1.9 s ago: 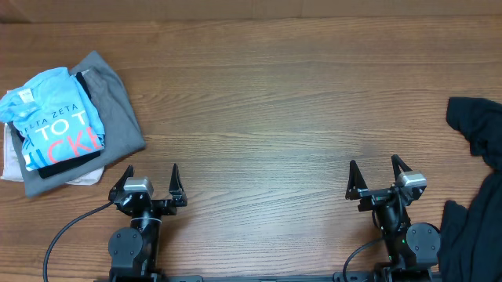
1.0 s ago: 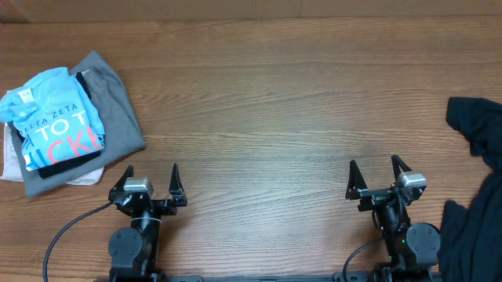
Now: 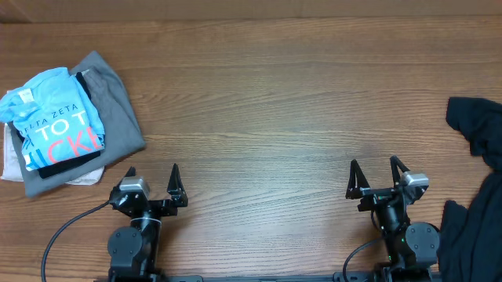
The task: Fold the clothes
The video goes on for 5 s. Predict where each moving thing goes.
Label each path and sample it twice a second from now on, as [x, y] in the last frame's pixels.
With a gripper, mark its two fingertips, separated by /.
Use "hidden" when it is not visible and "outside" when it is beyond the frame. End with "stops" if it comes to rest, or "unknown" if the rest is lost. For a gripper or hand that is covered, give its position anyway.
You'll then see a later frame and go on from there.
black t-shirt: [486, 196] [486, 196] [486, 196] [486, 196] [486, 196] [486, 196] [486, 196] [464, 191] [397, 163] [378, 158] [375, 160]
robot's left gripper: [135, 170]/[175, 166] [131, 169]/[173, 165] [134, 156]/[177, 154] [136, 155]/[179, 153] [136, 155]/[179, 153] [136, 155]/[179, 153] [136, 155]/[179, 153] [136, 153]/[179, 151] [135, 151]/[179, 149] [137, 145]/[180, 144] [197, 131]/[232, 135]
robot's right gripper: [353, 162]/[391, 159] [372, 158]/[411, 165] [372, 151]/[413, 163] [425, 171]/[454, 204] [450, 202]/[465, 235] [447, 201]/[459, 229] [451, 216]/[451, 216] [403, 185]/[403, 186] [295, 115]/[296, 115] [315, 104]/[342, 119] [405, 138]/[430, 169]

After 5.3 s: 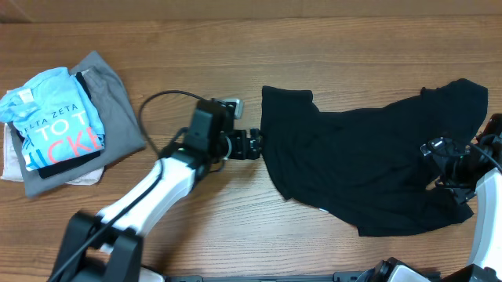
black t-shirt: [375, 160] [375, 158] [375, 154] [276, 107] [272, 106] [272, 106] [272, 106] [272, 106] [272, 106] [263, 114] [252, 123]
robot's left gripper: [239, 138]/[268, 139] [262, 152]/[282, 149] [266, 122]/[266, 122] [179, 47]/[208, 30] [197, 157]/[227, 142] [229, 184]/[253, 171] [225, 187]/[246, 172] [231, 177]/[237, 172] [233, 180]/[242, 174] [230, 182]/[230, 182] [185, 167]/[185, 167]
robot's right gripper: [423, 150]/[447, 184] [421, 153]/[448, 186] [421, 154]/[448, 187] [420, 155]/[448, 187] [420, 155]/[448, 187] [420, 156]/[447, 188] [420, 156]/[447, 188] [420, 156]/[447, 188] [420, 156]/[447, 188] [420, 156]/[447, 188] [393, 152]/[421, 176]

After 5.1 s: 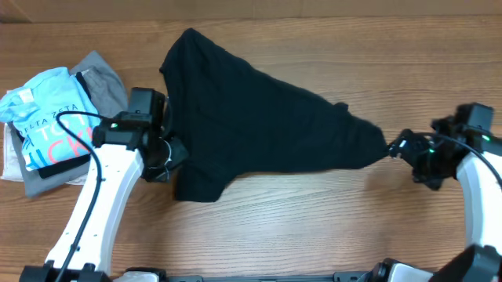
black t-shirt: [249, 125] [247, 125] [256, 121] [299, 99] [291, 104] [278, 118] [279, 127] [281, 135] stops
robot's left gripper: [179, 164]/[179, 164] [179, 163]/[179, 163] [179, 162]/[179, 162] [169, 85]/[169, 85] [170, 102]/[170, 102] [173, 138]/[173, 138] [183, 174]/[183, 174] [183, 168]/[183, 168] stops
robot's right gripper: [384, 150]/[412, 172] [362, 152]/[381, 168] [366, 158]/[367, 159] [433, 88]/[434, 88] [432, 105]/[432, 105] [418, 154]/[421, 156] [400, 183]/[411, 189] [390, 191]/[401, 199] [385, 192]/[394, 201] [382, 191]/[392, 200] [387, 189]/[399, 200]

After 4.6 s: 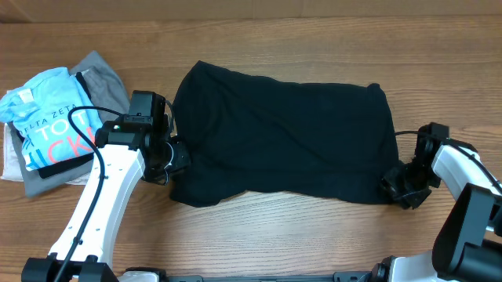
black t-shirt: [281, 137] [280, 138] [280, 139] [280, 139] [281, 140] [283, 117] [295, 101] [301, 106] [286, 84] [282, 2] [298, 72]
robot's left gripper: [184, 166]/[184, 166] [184, 165]/[184, 165] [184, 164]/[184, 164] [184, 164]/[184, 164] [185, 165]/[185, 165] [177, 121]/[177, 121] [157, 88]/[157, 88] [141, 52]/[142, 52] outside outside [195, 103]/[195, 103]
robot's right gripper: [381, 193]/[392, 203] [388, 191]/[399, 202] [382, 199]/[393, 209] [383, 201]/[387, 206] [384, 208]/[384, 209] [423, 132]/[423, 132] [462, 92]/[462, 92] [500, 54]/[500, 54] [434, 3]/[434, 4] outside [436, 97]/[436, 97]

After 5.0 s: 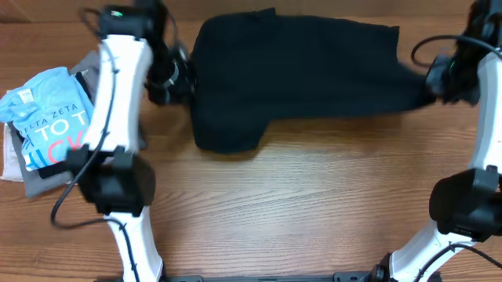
black t-shirt: [298, 72] [307, 104] stops
robot's left gripper: [195, 103]/[195, 103] [206, 172]/[206, 172] [200, 190]/[200, 190] [207, 154]/[207, 154] [207, 126]/[208, 126] [212, 117]/[212, 117] [211, 114]/[214, 112] [221, 128]/[226, 125] [222, 145]/[230, 142] [234, 129]/[234, 129] [213, 106]/[225, 100]
robot's right gripper: [436, 97]/[436, 97] [426, 169]/[426, 169] [433, 190]/[433, 190] [429, 163]/[429, 163] [430, 135]/[432, 136] [423, 133]/[425, 135] [421, 118]/[428, 124] [419, 132]/[434, 143] [409, 153]/[424, 164] stops

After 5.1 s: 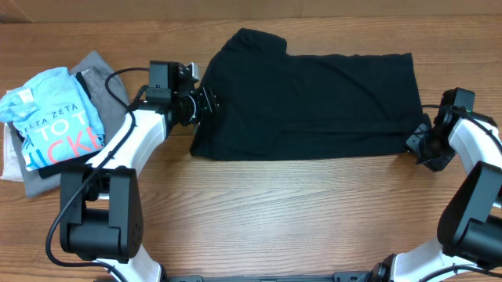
black t-shirt: [305, 102] [305, 102] [305, 102] [305, 102] [305, 102] [305, 102] [305, 102] [305, 102] [305, 105] [304, 127] [302, 149]
robot's left gripper: [215, 107]/[226, 101] [220, 129]/[226, 126] [212, 134]/[221, 131] [207, 129]/[217, 126] [209, 138]/[217, 136] [209, 138]/[216, 136] [209, 138]/[215, 137] [209, 138]/[215, 136] [209, 138]/[215, 137] [207, 162]/[209, 161] [200, 197]/[201, 197]
robot's right gripper: [409, 151]/[424, 162] [406, 152]/[421, 163] [409, 129]/[423, 141] [406, 128]/[417, 137] [408, 127]/[417, 134] [413, 127]/[413, 127] [415, 100]/[417, 102] [410, 129]/[425, 142] [410, 146]/[421, 155] [416, 176]/[416, 177] [419, 203]/[419, 203]

